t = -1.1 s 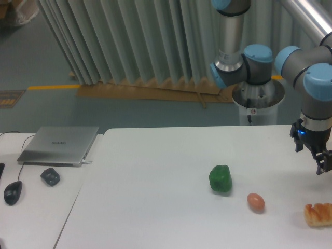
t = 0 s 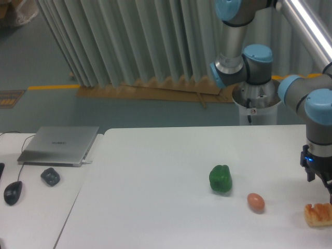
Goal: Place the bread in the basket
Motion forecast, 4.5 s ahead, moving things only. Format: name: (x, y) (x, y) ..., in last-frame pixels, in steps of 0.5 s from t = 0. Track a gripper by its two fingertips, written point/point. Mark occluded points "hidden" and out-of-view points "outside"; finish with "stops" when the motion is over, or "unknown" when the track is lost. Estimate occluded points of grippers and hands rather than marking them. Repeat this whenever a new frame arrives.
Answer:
golden-brown bread: (320, 215) (320, 215) (320, 215) (320, 214) (320, 214) (320, 194) (330, 161) hidden hidden hidden
gripper: outside/(311, 181) outside/(315, 193) outside/(316, 199) outside/(318, 203) (328, 220)/(321, 214) (326, 201)/(319, 195) outside outside outside outside

